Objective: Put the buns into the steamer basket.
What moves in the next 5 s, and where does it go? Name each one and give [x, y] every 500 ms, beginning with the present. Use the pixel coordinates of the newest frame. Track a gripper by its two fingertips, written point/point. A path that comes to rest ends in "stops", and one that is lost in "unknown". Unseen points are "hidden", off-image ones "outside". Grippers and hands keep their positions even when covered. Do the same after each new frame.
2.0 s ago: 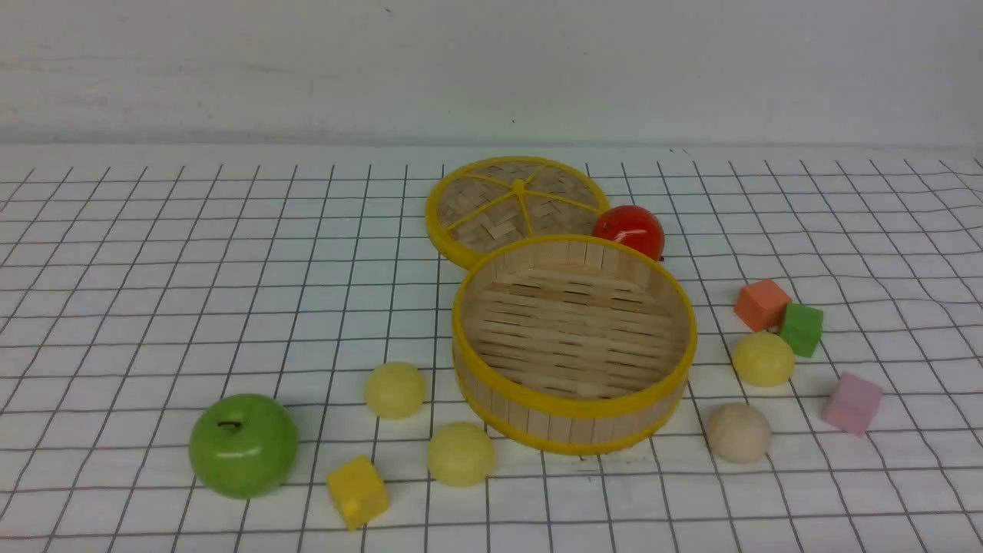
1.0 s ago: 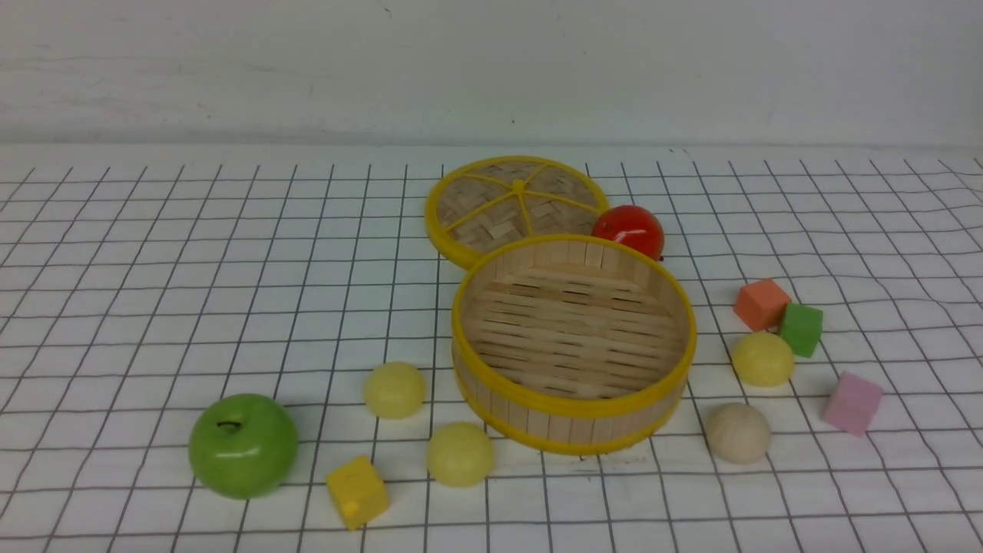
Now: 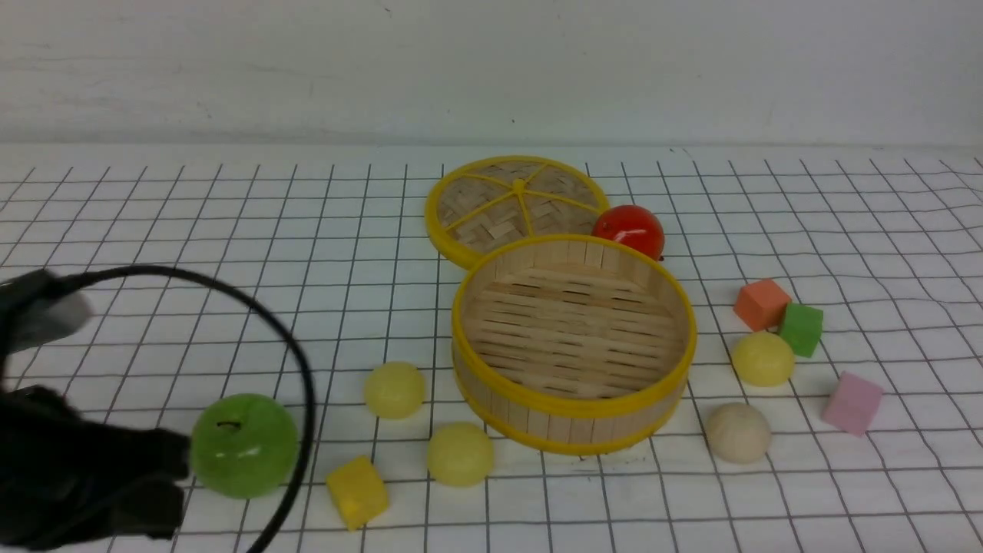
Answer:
yellow bun: [459, 455] [459, 455] [459, 455] [459, 455] [459, 454] [483, 423] [544, 356] stops
robot's left gripper: [174, 483]/[175, 483] [485, 424]/[485, 424] [469, 410]/[498, 421] [471, 430]/[506, 444] [493, 433]/[493, 434] [507, 348]/[507, 348] [564, 329]/[574, 332] [496, 264]/[543, 277] [395, 350]/[418, 355] [403, 349]/[437, 357] [411, 357]/[430, 362]

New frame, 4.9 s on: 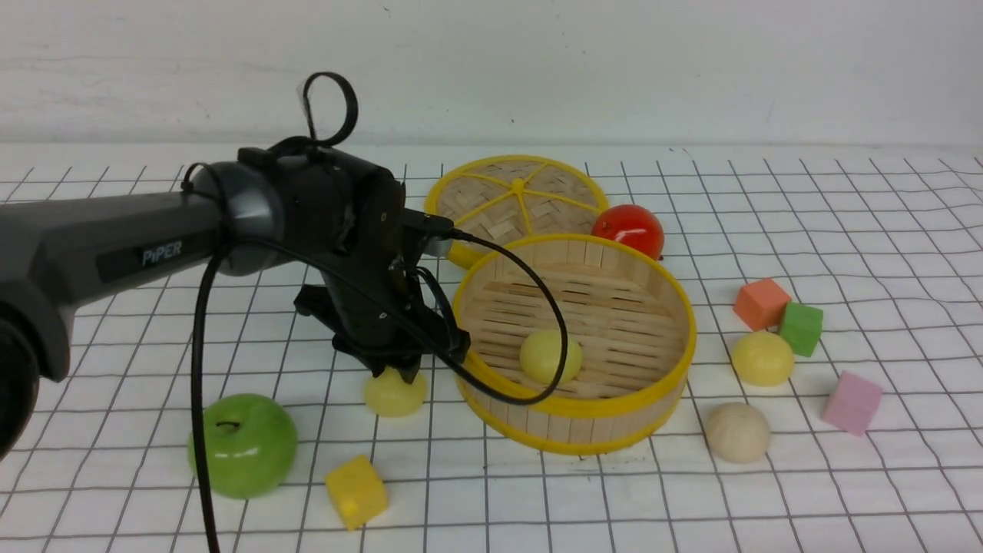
yellow bun: [395, 390] [393, 363] [479, 331] [513, 318] stops
white bun: [739, 433] [739, 433] [739, 433] [739, 433] [739, 433] [739, 433] [739, 433] [739, 433] [718, 413] [682, 378] [647, 344]
robot's left gripper: [406, 355]/[433, 362] [420, 334]/[420, 334] [529, 261]/[536, 262] [497, 257]/[546, 266] [412, 160]/[412, 160] [112, 423]/[112, 423] [121, 475]/[121, 475] [130, 497]/[130, 497] stops
robot's right gripper: outside outside outside outside outside outside [919, 448]/[922, 449] [734, 419]/[760, 416] [713, 413]/[746, 408] [730, 427]/[737, 426] [677, 289]/[681, 288]

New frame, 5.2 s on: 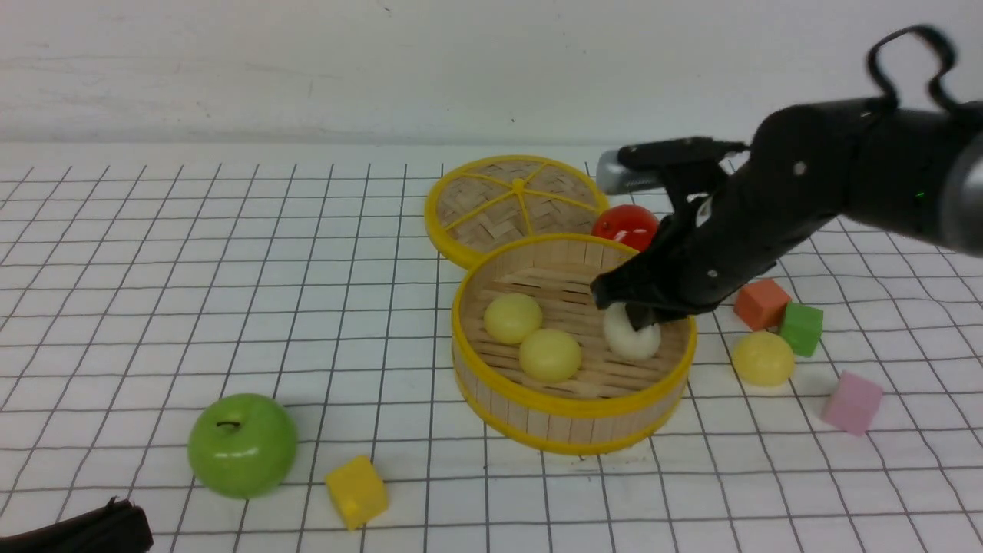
white bun: [633, 330] [628, 350] stops
yellow bun: [763, 359] [763, 359] [763, 359] [763, 359] [754, 345] [692, 288] [584, 293] stops
robot's right gripper: [632, 313]/[637, 312] [606, 318]/[655, 306] [757, 332]/[794, 331] [744, 338]/[777, 339] [757, 347]/[769, 347] [669, 242]/[672, 242] [574, 281]/[597, 277] [651, 252]/[691, 246] [863, 423]/[863, 423] outside outside

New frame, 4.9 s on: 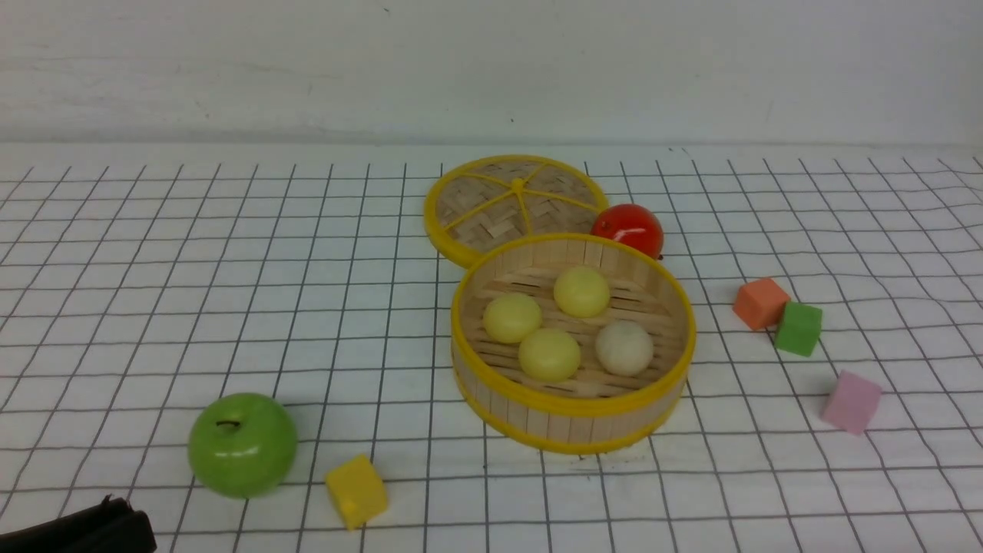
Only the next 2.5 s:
robot's left gripper: [124, 494]/[137, 504] [121, 494]/[136, 504] [119, 491]/[136, 503] outside outside outside

